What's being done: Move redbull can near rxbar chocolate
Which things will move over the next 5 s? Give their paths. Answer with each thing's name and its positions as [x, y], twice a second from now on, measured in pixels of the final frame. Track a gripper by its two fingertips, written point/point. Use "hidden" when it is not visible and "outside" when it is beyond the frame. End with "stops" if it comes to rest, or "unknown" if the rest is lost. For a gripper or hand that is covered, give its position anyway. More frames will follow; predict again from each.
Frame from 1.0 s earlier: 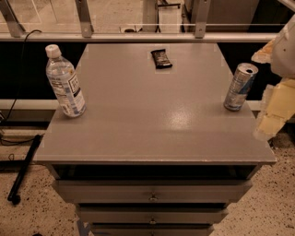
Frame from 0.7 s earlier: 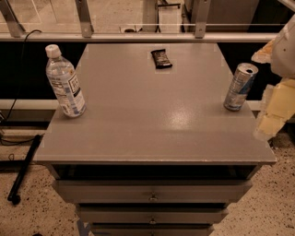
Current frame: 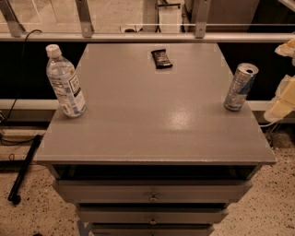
silver and blue Red Bull can: [241, 87] [241, 87] [241, 87] [240, 87] [239, 86] [246, 71] [247, 62] [238, 56] [220, 41] [202, 39] [187, 43]
robot gripper: [268, 118]/[277, 51] [267, 105]/[285, 47] [254, 100]/[276, 51] [237, 97]/[258, 59] [223, 89]/[235, 70] [229, 72]/[236, 56] [230, 62]/[236, 47] [221, 56]/[228, 42] [205, 41]/[213, 28] [188, 38]/[196, 26] [175, 41]/[183, 29]

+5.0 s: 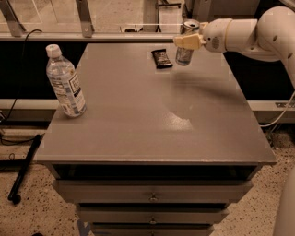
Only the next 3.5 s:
silver and blue Red Bull can: [187, 43] [184, 48] [183, 51] [184, 52] [184, 53] stops
robot gripper: [175, 41]/[183, 29] [173, 45]/[181, 33] [172, 47]/[181, 35] [173, 48]/[182, 37] [171, 53]/[190, 37] [173, 58]/[202, 38] [194, 63]/[223, 41] [212, 66]/[240, 42]

